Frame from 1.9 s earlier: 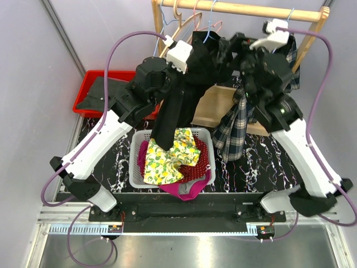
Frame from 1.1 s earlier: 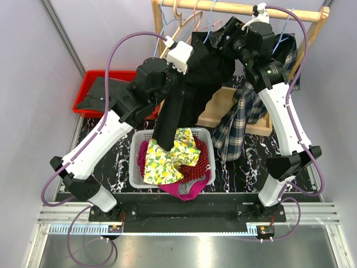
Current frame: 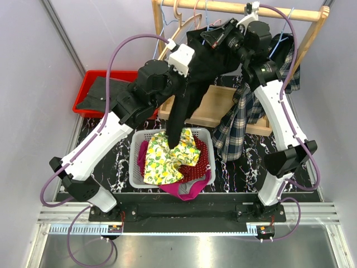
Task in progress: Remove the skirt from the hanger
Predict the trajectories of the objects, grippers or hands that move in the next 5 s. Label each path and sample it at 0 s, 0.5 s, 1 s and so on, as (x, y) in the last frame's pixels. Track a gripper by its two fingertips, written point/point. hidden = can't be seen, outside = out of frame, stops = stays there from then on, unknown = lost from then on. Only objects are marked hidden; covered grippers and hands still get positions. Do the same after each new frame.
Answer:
black skirt: (202, 75) (216, 80) (211, 92) (213, 95) (204, 100) (199, 98) (190, 104) (215, 94) (232, 101) (233, 134) (229, 155)
light blue wire hanger: (206, 38) (214, 41) (208, 63) (212, 65) (198, 70) (193, 68) (196, 72) (214, 64) (238, 74) (240, 111) (234, 131)
robot's left gripper: (184, 74)/(189, 77) (174, 68)/(194, 80) (159, 52)/(173, 59) (173, 64)/(192, 80) (193, 83)/(197, 86) (194, 87)/(194, 87) (191, 90)/(191, 90) (190, 94)/(191, 96) (183, 82)/(196, 104) (176, 73)/(192, 94) (186, 92)/(187, 116)
robot's right gripper: (203, 35)/(203, 35) (211, 41)/(211, 41) (206, 68)/(206, 68) (207, 70)/(207, 70) (195, 75)/(195, 75) (192, 71)/(192, 71) (193, 72)/(193, 72) (220, 34)/(220, 34) (243, 47)/(243, 47) (228, 94)/(228, 94) (233, 112)/(233, 112)

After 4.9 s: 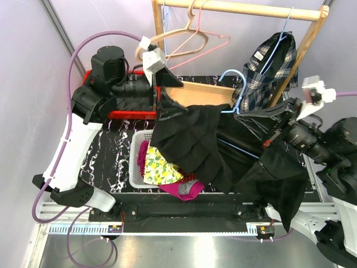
black skirt: (230, 156) (228, 151) (226, 150) (225, 148) (224, 145) (217, 140) (217, 148) (217, 151) (219, 112) (191, 84) (185, 76)
light blue wire hanger: (237, 133) (222, 124) (221, 123) (220, 121) (223, 118) (222, 119) (213, 130) (210, 130) (223, 88) (198, 69) (195, 60)
robot's left gripper: (183, 86)/(188, 109) (196, 113)/(186, 130) (189, 88)/(190, 109) (191, 96)/(191, 112) (188, 106)/(188, 107) (183, 105)/(183, 105) (182, 97)/(182, 103) (183, 91)/(182, 104) (177, 79)/(172, 104) (205, 116)/(203, 129) (217, 118)/(218, 133)
robot's right gripper: (236, 112)/(236, 112) (222, 109)/(222, 109) (222, 109)/(222, 109) (222, 109)/(222, 109) (224, 101)/(224, 101) (216, 107)/(216, 106) (209, 120)/(209, 120) (205, 121)/(205, 121) (226, 73)/(226, 73) (197, 56)/(197, 56) (191, 44)/(191, 44)

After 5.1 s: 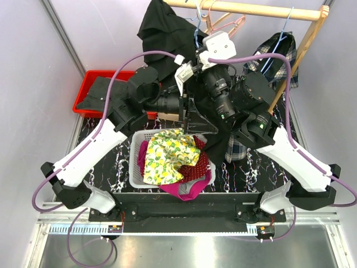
black skirt: (184, 75) (183, 64) (180, 66) (196, 105) (208, 143) (198, 151) (196, 150) (180, 139) (152, 115) (147, 125) (154, 130)
light blue wire hanger: (195, 59) (204, 50) (208, 59) (244, 102) (261, 139) (251, 139) (251, 138) (253, 139) (261, 139) (264, 134) (254, 124)
robot's left gripper: (218, 117)/(220, 133) (222, 100)/(222, 100) (195, 134)/(195, 134) (184, 115)/(188, 137) (180, 94)/(188, 123) (165, 107)/(168, 133) (165, 106)/(169, 130) (160, 119)/(160, 119) (125, 66)/(127, 68) (138, 66)/(138, 68) (141, 66)/(142, 67)
robot's right gripper: (192, 43)/(192, 43) (203, 27)/(203, 27) (205, 15)/(205, 15) (248, 89)/(248, 89) (225, 120)/(225, 120) (240, 122)/(240, 122) (227, 124)/(227, 124) (252, 124)/(252, 124) (257, 127)/(257, 127) (261, 114)/(261, 114) (244, 107)/(244, 107)

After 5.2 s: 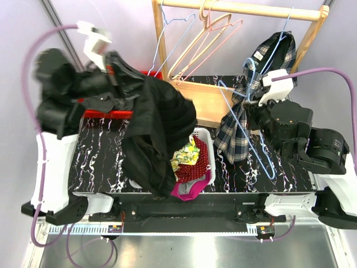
black skirt: (156, 131) (164, 168) (165, 175) (164, 177) (165, 175) (165, 174) (166, 172) (167, 168) (167, 162) (167, 160) (166, 154)
light blue wire hanger: (250, 120) (239, 103) (233, 82) (234, 60) (237, 52) (235, 50) stops
white laundry basket: (172, 158) (172, 158) (172, 158) (172, 158) (172, 158) (172, 158) (173, 157) (174, 155) (174, 150) stops
robot's left gripper: (157, 82)/(157, 82) (180, 135)/(180, 135) (168, 153)/(169, 153) (160, 144)/(169, 159) (155, 124)/(164, 143) (154, 143)/(160, 163) (159, 157)/(164, 173) (162, 152)/(168, 164) (162, 150)/(169, 162) (162, 142)/(169, 155) (161, 137)/(168, 151)
robot's right gripper: (246, 103)/(246, 103) (230, 90)/(230, 90) (233, 69)/(233, 69) (231, 48)/(231, 48) (238, 42)/(238, 42) (231, 43)/(232, 43) (223, 55)/(245, 57) (192, 152)/(208, 132) (181, 188)/(188, 166) (182, 199)/(187, 177) (183, 177)/(183, 177)

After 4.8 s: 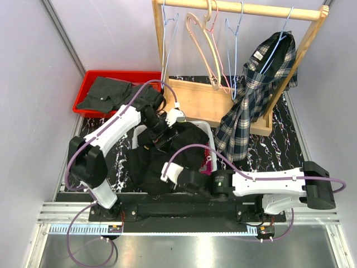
black skirt: (166, 157) (165, 149) (166, 146) (167, 146) (166, 148) (163, 155) (157, 161) stops
white laundry basket: (174, 150) (174, 149) (175, 147) (176, 145) (175, 146) (172, 151) (167, 161) stops
robot's left gripper: (162, 139)/(168, 152) (160, 140)/(167, 153) (154, 133)/(162, 148) (156, 133)/(161, 150) (156, 153)/(162, 167) (158, 150)/(162, 165) (146, 154)/(151, 169) (148, 141)/(155, 156) (137, 121)/(149, 139) (136, 107)/(152, 121) (144, 101)/(159, 117)
robot's right gripper: (182, 184)/(186, 175) (180, 160)/(180, 160) (187, 143)/(187, 143) (182, 155)/(182, 155) (179, 158)/(179, 158) (175, 166)/(175, 166) (164, 179)/(168, 176) (167, 184)/(181, 170) (177, 175)/(192, 160) (220, 93)/(247, 88) (263, 39)/(287, 47)

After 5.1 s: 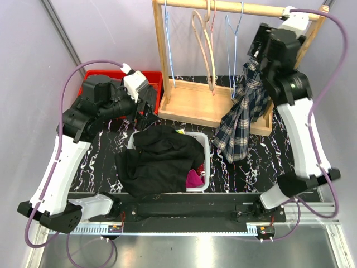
light blue wire hanger: (233, 49) (234, 50) (232, 49) (230, 49) (234, 49) (223, 49) (233, 47) stops
navy plaid skirt: (254, 98) (254, 98) (253, 96) (251, 87) (259, 120) (249, 157) (213, 163) (204, 141) (197, 121) (185, 128) (172, 131)
light blue wire hanger: (276, 47) (276, 47) (275, 46) (270, 38) (279, 75) (255, 143) (237, 139) (223, 112) (215, 96) (206, 100) (197, 108)
robot's left gripper: (144, 101)/(159, 117) (144, 103)/(158, 120) (144, 105)/(158, 122) (145, 108)/(158, 124) (142, 110)/(156, 126) (146, 106)/(159, 124) (153, 107)/(160, 130) (152, 94)/(160, 117) (125, 64)/(143, 92) (141, 91)/(145, 99) (130, 92)/(130, 93)
robot's right gripper: (258, 42)/(281, 49) (260, 46)/(280, 52) (262, 48)/(270, 50) (269, 35)/(269, 35) (276, 72)/(276, 72) (247, 139)/(247, 139) (233, 133)/(233, 133) (222, 112)/(222, 112) (212, 98)/(212, 98) (204, 100)/(204, 100) (203, 110)/(203, 110)

